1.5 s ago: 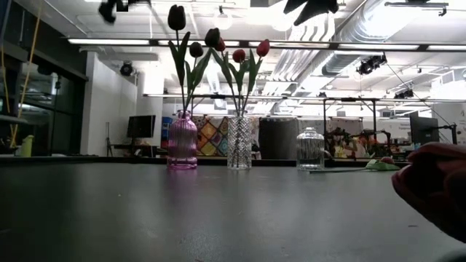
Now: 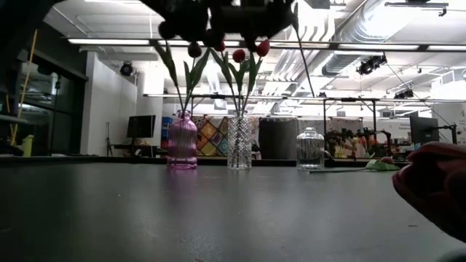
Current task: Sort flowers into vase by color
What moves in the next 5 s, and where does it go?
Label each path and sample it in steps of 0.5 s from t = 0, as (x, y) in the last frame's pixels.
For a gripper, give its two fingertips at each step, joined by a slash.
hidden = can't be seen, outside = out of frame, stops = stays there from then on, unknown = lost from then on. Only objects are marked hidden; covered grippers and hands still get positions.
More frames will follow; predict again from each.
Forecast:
pink tulip: (300, 33) (301, 49) (301, 65) (302, 74) (304, 73) (296, 82) (290, 87) stops
red tulip: (250, 89) (251, 89) (251, 90) (252, 90) (253, 90) (251, 77) (247, 60) (243, 46) (243, 44) (244, 37) (245, 33)
robot's left gripper: (295, 17)/(295, 17) (297, 35)/(297, 35) (298, 41)/(298, 41) (300, 49)/(300, 49) (303, 49)/(306, 47) (301, 48)/(310, 42) (286, 7)/outside outside outside outside outside

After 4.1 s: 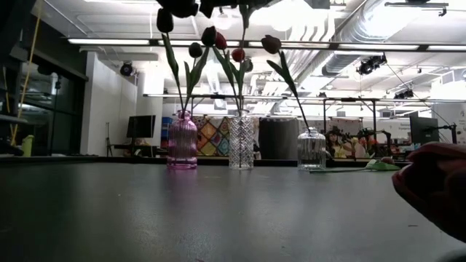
red tulip: (243, 41) (244, 36) (245, 33) (246, 32) (244, 26) hidden hidden hidden hidden hidden hidden

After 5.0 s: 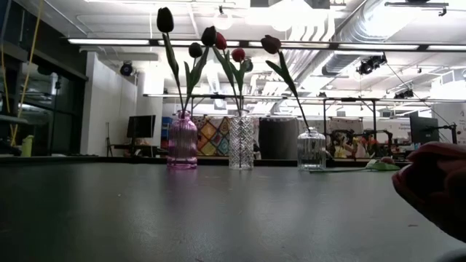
red tulip: hidden hidden hidden hidden hidden hidden hidden hidden (237, 29) (239, 38) (241, 47)
robot's right gripper: outside outside outside outside outside outside outside outside outside outside (240, 4)/(240, 4)

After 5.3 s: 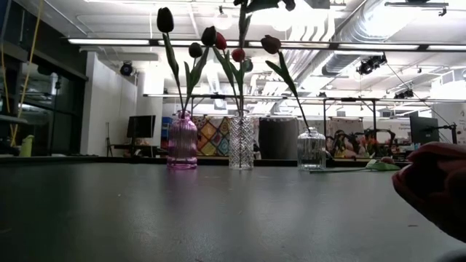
red tulip: (242, 52) (238, 78) (233, 80) stops
pink tulip: (368, 166) (368, 166) (368, 166) (368, 166) (368, 166) (382, 162) (357, 121) (321, 70) (299, 47) (296, 63) (293, 76)
robot's right gripper: (236, 4)/(245, 11) outside/(267, 3) (334, 28)/(353, 29) (359, 122)/(387, 126) (367, 157)/(397, 162) (386, 168)/(394, 168) (325, 73)/(325, 73) (308, 41)/(308, 41) (292, 31)/(292, 31) (289, 42)/(289, 42) (286, 48)/(286, 48)

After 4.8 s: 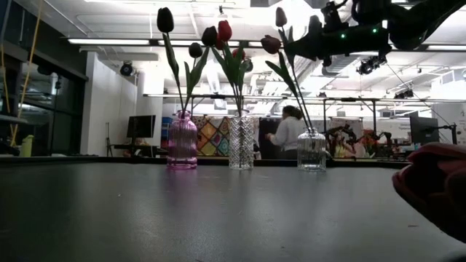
pink tulip: (293, 71) (291, 83) (288, 98) stops
pink tulip: (437, 188) (437, 188) (437, 188) (437, 188) (437, 188) (437, 188) (435, 190) (433, 188) (319, 104) (311, 42) (308, 56)
robot's right gripper: (284, 50)/(284, 50) (291, 51)/(292, 52) (301, 55)/(307, 64) (342, 11)/(337, 44) outside outside outside outside (322, 132)/(322, 132) (305, 26)/(305, 26) (305, 44)/(305, 44)

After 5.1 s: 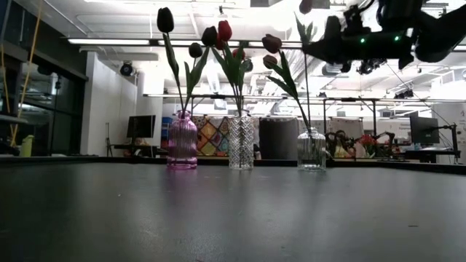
pink tulip: (307, 62) (301, 76) (298, 90) stops
robot's left gripper: outside outside outside outside outside outside (145, 38)/(145, 38) (143, 37)/(143, 37) (143, 37)/(143, 37) (144, 41)/(144, 41) (121, 40)/(121, 40)
robot's right gripper: (302, 50)/(302, 50) (298, 65)/(298, 65) (297, 68)/(302, 74) (319, 35)/(325, 48) (333, 16)/(333, 16) (327, 5)/(327, 5) (333, 7)/(333, 7) (356, 39)/(356, 39) (355, 70)/(355, 70) (364, 106)/(364, 106) (367, 69)/(367, 69)

